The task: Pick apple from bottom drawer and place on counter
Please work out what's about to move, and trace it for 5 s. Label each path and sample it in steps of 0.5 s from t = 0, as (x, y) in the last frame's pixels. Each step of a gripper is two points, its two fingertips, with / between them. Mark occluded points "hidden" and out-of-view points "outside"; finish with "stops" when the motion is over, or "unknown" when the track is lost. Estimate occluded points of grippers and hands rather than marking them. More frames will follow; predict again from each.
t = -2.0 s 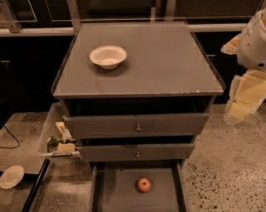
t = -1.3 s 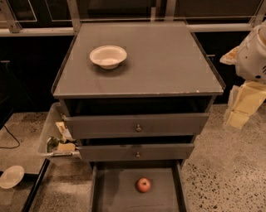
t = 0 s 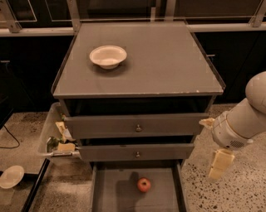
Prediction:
robot gripper with yellow fingers: (199, 122)/(212, 178) (196, 127)/(208, 181) (188, 141)/(197, 193) (179, 148)/(184, 198) (174, 153)/(177, 201) (171, 157)/(173, 203) (168, 161)/(170, 204) (162, 161)/(165, 199) (160, 161)/(163, 197) (157, 163)/(159, 199) (154, 164)/(156, 200)

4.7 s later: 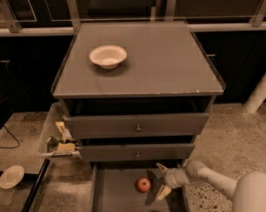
red apple: (144, 185) (144, 185) (144, 185) (144, 185) (144, 184) (143, 182) (144, 183) (148, 183) (155, 185) (164, 180) (173, 171)
robot gripper with yellow fingers: (156, 164)/(158, 200) (153, 165)/(154, 200) (149, 166)/(151, 200) (146, 166)/(147, 200) (143, 170)/(144, 196) (142, 174)/(142, 191) (143, 174)/(143, 191) (147, 175)/(147, 192) (154, 175)/(154, 194) (163, 170)/(162, 189) (171, 161)/(170, 181)

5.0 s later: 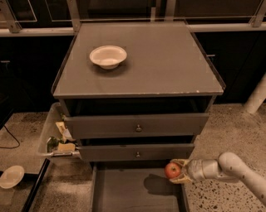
red apple: (173, 171) (172, 171) (170, 170) (171, 167) (174, 162) (180, 152) (184, 145) (184, 143) (193, 134) (204, 124) (215, 116)
robot gripper with yellow fingers: (171, 161)/(170, 181) (170, 160)/(169, 180) (168, 159)/(168, 180) (168, 156)/(169, 178) (170, 150)/(172, 174) (176, 139)/(178, 164) (181, 132)/(181, 157) (181, 130)/(180, 155) (192, 120)/(187, 145) (205, 110)/(197, 135) (217, 101)/(206, 128)

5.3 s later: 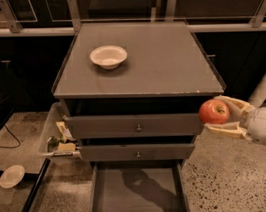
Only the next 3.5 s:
red apple: (214, 113) (199, 89) (181, 65) (168, 63) (160, 65) (159, 66) (159, 66) (158, 68)
robot gripper with yellow fingers: (215, 98)/(205, 125) (199, 72)/(191, 103) (179, 49)/(174, 79) (167, 50)/(161, 74) (160, 53)/(153, 74) (159, 56)/(151, 75) (159, 56)/(152, 75) (158, 58)/(151, 78)

